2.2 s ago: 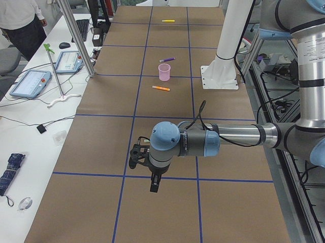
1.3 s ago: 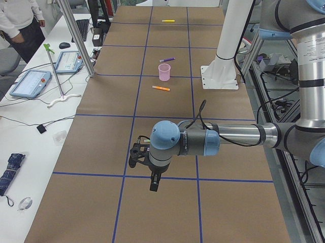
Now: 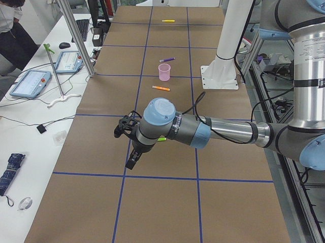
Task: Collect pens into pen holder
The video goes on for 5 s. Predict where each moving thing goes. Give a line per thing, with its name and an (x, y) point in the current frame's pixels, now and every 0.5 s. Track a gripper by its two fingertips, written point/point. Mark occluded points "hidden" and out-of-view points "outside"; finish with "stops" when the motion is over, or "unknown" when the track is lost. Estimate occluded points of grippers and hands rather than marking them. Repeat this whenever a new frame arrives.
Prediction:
yellow pen: (168, 21) (168, 21) (168, 21) (168, 21) (168, 21) (168, 21) (164, 21) (154, 24) (149, 32) (151, 43) (153, 54)
robot's left gripper: (129, 166)/(139, 148) (130, 163)/(140, 146) (130, 162)/(140, 146) (130, 162)/(140, 145) (130, 161)/(141, 145) (130, 161)/(141, 145) (130, 161)/(141, 144) (128, 155)/(140, 139) (127, 143)/(139, 128) (128, 139)/(141, 126) (131, 137)/(143, 125)
robot's right gripper: (162, 4)/(161, 0) (163, 13)/(162, 8) (164, 19)/(164, 15) (165, 22)/(165, 19) (166, 23)/(165, 20) (166, 22)/(165, 21) (163, 22)/(162, 21) (152, 22)/(151, 21) (143, 32)/(142, 31) (141, 43)/(140, 42) (150, 53)/(149, 52)

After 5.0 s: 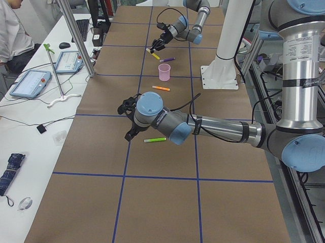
yellow pen: (153, 54) (160, 60) (163, 68) stops
green pen: (155, 140) (155, 140) (155, 140) (155, 140) (155, 140) (155, 140) (155, 140) (155, 140) (155, 137) (155, 133) (154, 129)
robot's left gripper: (131, 137)/(143, 125) (131, 137)/(143, 125) (131, 137)/(143, 124) (131, 137)/(143, 125) (135, 141)/(145, 127) (143, 145)/(147, 130) (148, 146)/(151, 133) (147, 147)/(150, 135) (150, 144)/(152, 134) (151, 141)/(152, 137) (151, 132)/(151, 130)
robot's right gripper: (150, 53)/(149, 52) (156, 59)/(155, 58) (160, 62)/(159, 61) (161, 62)/(156, 57) (154, 56)/(149, 50) (143, 41)/(141, 36) (141, 24)/(140, 20) (147, 20)/(146, 16) stops

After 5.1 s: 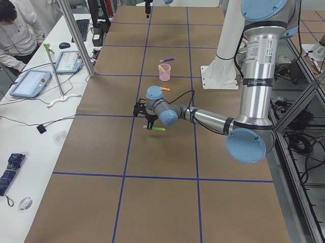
green pen: (154, 128) (155, 99) (156, 69) (157, 56) (158, 60) hidden hidden hidden hidden hidden hidden
robot's left gripper: (149, 125)/(150, 123) (140, 86)/(141, 84) (149, 59)/(151, 57) (155, 52)/(157, 51) (155, 58)/(156, 57) (157, 60)/(159, 58) (155, 62)/(163, 55) (155, 70)/(163, 62) (153, 74)/(161, 67) (151, 79)/(157, 70) (152, 75)/(158, 65)
robot's right gripper: (148, 18)/(146, 14) (147, 17)/(145, 13) (145, 15)/(142, 11) (145, 15)/(142, 11) (145, 15)/(142, 11) (146, 15)/(142, 11) (146, 17)/(142, 13) (147, 23)/(144, 19) (151, 33)/(148, 29) (156, 43)/(153, 38) (162, 52)/(158, 47)

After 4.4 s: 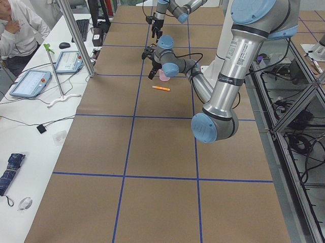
robot's left gripper: (151, 79)/(157, 70) (152, 76)/(158, 66) (153, 73)/(159, 63) (154, 72)/(160, 62) (154, 72)/(160, 62) (154, 72)/(160, 62) (154, 73)/(160, 62) (154, 74)/(160, 64) (153, 76)/(159, 66) stops
robot's right gripper: (156, 42)/(152, 37) (162, 51)/(158, 46) (165, 59)/(161, 54) (166, 61)/(164, 58) (166, 62)/(165, 60) (167, 62)/(166, 61) (166, 61)/(165, 60) (159, 54)/(158, 53) (157, 52)/(157, 52) (162, 56)/(161, 56) (161, 59)/(160, 58)

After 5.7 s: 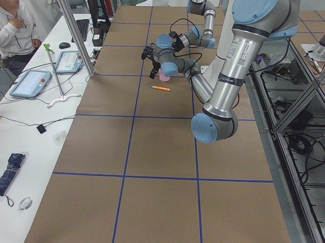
robot's left gripper: (153, 78)/(159, 68) (152, 79)/(158, 69) (155, 82)/(160, 72) (157, 87)/(162, 78) (156, 90)/(160, 82) (156, 90)/(160, 83) (157, 90)/(159, 86) stops
robot's right gripper: (160, 60)/(159, 59) (162, 59)/(158, 56) (155, 57)/(152, 54) (146, 47)/(145, 42) (143, 32)/(142, 28) (143, 28)/(142, 24) stops

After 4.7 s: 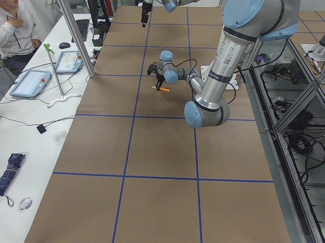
orange pen: (160, 89) (158, 78) (155, 67) (156, 58) (158, 53) (160, 58) (163, 70) stops
robot's left gripper: (158, 91)/(160, 87) (156, 84)/(157, 82) (153, 64)/(154, 62) (152, 51)/(154, 50) (155, 51)/(157, 50) (156, 54)/(158, 52) (157, 57)/(161, 55) (155, 59)/(166, 54) (148, 63)/(158, 58) (139, 69)/(149, 62) (133, 85)/(143, 77)
robot's right gripper: (143, 28)/(142, 23) (143, 28)/(142, 23) (143, 28)/(142, 23) (143, 28)/(142, 23) (143, 27)/(142, 23) (143, 28)/(142, 23) (143, 28)/(142, 23) (143, 27)/(141, 23) (143, 22)/(141, 18) (147, 14)/(145, 9) (156, 6)/(153, 1)

